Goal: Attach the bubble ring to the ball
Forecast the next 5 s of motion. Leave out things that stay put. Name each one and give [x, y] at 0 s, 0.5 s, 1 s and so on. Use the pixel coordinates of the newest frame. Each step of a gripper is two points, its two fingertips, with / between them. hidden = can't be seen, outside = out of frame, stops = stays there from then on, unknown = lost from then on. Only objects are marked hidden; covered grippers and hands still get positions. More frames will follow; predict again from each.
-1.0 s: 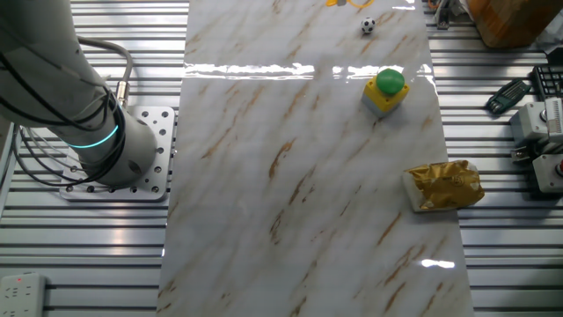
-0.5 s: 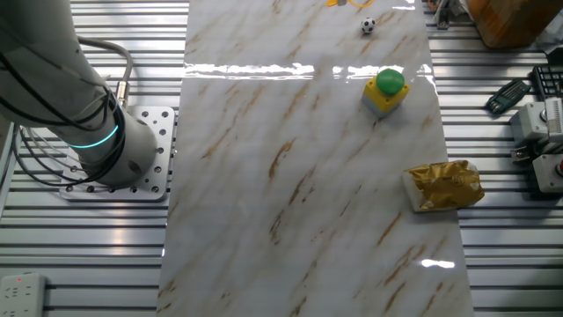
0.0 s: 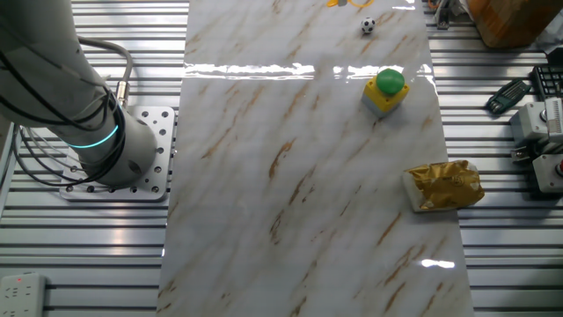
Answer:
orange bubble ring wand: [351, 1] [352, 1] [353, 2] [357, 5] [359, 9] [360, 14] [361, 18] [361, 21] [362, 24] stops
gripper: [339, 3]/[341, 6] [339, 2]/[340, 6] [343, 4]/[344, 7] [345, 8]/[346, 12] [347, 14]/[348, 17] [348, 19]/[349, 22] [348, 22]/[349, 25] [349, 25]/[350, 29] [350, 28]/[351, 31] stops

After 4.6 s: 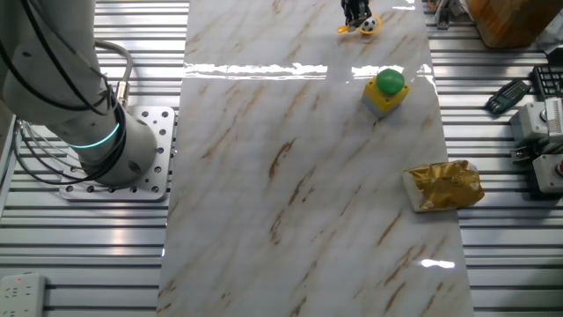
gripper: [350, 30]/[351, 33] [350, 30]/[351, 33] [350, 31]/[351, 34] [350, 31]/[351, 34] [350, 32]/[351, 35] [350, 32]/[351, 35] [350, 32]/[351, 35] [350, 32]/[351, 35] [350, 29]/[352, 35] [343, 19]/[345, 26] [330, 16]/[332, 22]

